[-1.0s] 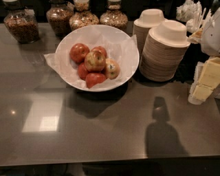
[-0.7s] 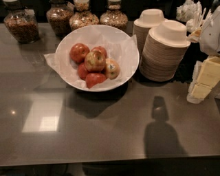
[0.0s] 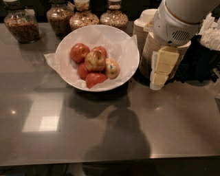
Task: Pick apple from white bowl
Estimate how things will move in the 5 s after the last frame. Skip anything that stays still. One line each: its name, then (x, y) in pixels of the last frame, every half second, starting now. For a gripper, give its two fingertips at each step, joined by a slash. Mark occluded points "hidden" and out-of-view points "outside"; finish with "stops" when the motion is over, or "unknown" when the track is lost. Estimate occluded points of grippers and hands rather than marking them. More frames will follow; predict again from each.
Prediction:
robot gripper with yellow fingers: (144, 30)/(155, 88) (141, 28)/(151, 86) (129, 22)/(136, 78) (121, 25)/(126, 71) (115, 37)/(118, 62) (107, 38)/(113, 67) (98, 37)/(109, 70) (93, 41)/(104, 72) (88, 45)/(99, 74) (88, 49)/(98, 74) (88, 52)/(95, 72)

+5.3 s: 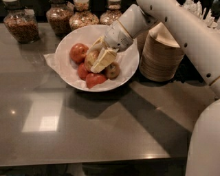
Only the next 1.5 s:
red-green apple: (95, 61) (96, 59) (95, 50) (93, 43)
robot gripper with yellow fingers: (87, 54)/(93, 70) (88, 51)/(94, 69) (87, 41)/(93, 62) (85, 32)/(92, 56)

